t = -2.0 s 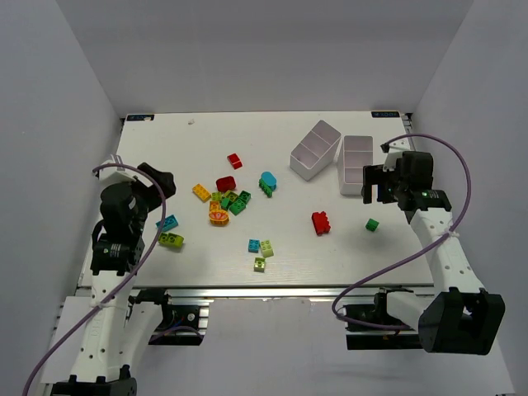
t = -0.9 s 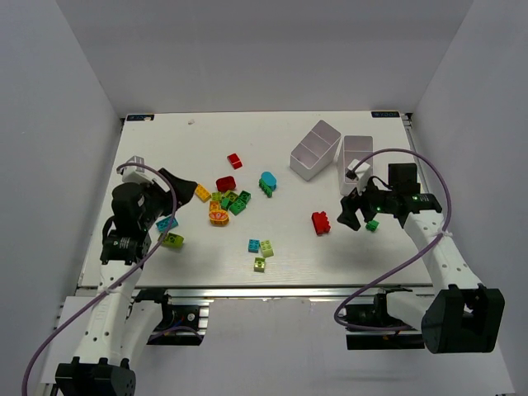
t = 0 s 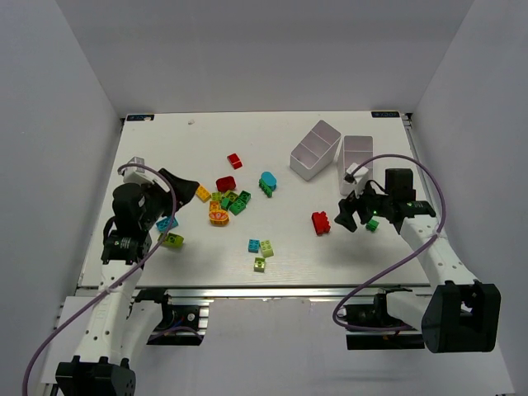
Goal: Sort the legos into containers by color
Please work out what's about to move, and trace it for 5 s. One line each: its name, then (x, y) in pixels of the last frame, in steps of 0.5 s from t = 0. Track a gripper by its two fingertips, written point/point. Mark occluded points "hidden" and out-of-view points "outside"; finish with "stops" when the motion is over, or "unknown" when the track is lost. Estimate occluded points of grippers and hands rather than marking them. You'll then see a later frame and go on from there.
robot's left gripper: (180, 193)/(197, 183) (183, 186)/(199, 176) (185, 185)/(200, 175) (184, 187)/(200, 177) (184, 191)/(200, 182) (186, 192)/(201, 182) (186, 191)/(201, 181) (188, 189)/(203, 179) stops
robot's right gripper: (335, 219)/(349, 203) (351, 220)/(365, 206) (362, 228)/(370, 218) (364, 229)/(374, 216) (370, 231)/(382, 215) (370, 234)/(378, 218) (371, 225)/(374, 218) (357, 197)/(361, 191) (357, 138)/(365, 137) (357, 128)/(366, 128) (354, 132)/(362, 133)

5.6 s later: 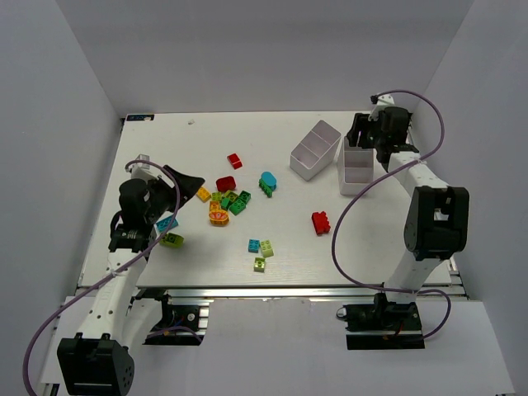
rounded teal brick: (268, 180) (268, 180) (268, 180) hidden hidden (273, 180) (276, 191) (282, 191) (284, 190) (289, 181) (298, 165)
long green brick: (266, 188) (266, 188) (266, 188) hidden hidden hidden hidden (277, 193) (277, 192) (269, 187) (260, 183)
robot's left gripper: (190, 190)/(203, 179) (209, 195)/(220, 188) (251, 191)/(268, 187) (262, 200)/(279, 199) (263, 193)/(275, 191) (265, 190)/(268, 189) (267, 203)/(270, 203) (275, 203)/(278, 203) (277, 201)/(280, 201) (270, 198)/(273, 198) (260, 189)/(264, 189)
robot's right gripper: (348, 135)/(364, 134) (313, 176)/(316, 167) (314, 190)/(321, 178) (315, 189)/(323, 177) (316, 189)/(325, 177) (317, 190)/(326, 177) (299, 195)/(311, 191) (280, 189)/(295, 193) (283, 192)/(287, 193) (286, 189)/(291, 191) (302, 158)/(308, 152)

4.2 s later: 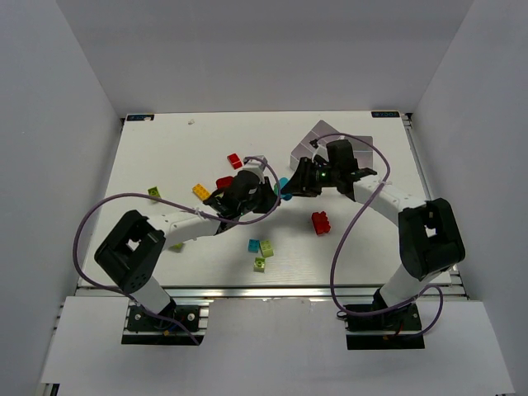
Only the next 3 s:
rounded teal brick: (284, 189) (291, 177) (303, 155) (317, 129) (320, 125) hidden hidden
long green brick: (276, 191) (266, 186) (259, 182) (255, 182) stops
robot's left gripper: (277, 201)/(280, 201) (267, 196)/(270, 196) (260, 188)/(263, 188) (253, 192)/(256, 192) stops
robot's right gripper: (282, 191)/(287, 193) (288, 187)/(293, 188) (305, 152)/(311, 145) (318, 134)/(324, 128) (325, 130)/(332, 124) (326, 134)/(333, 128) (324, 135)/(335, 126)

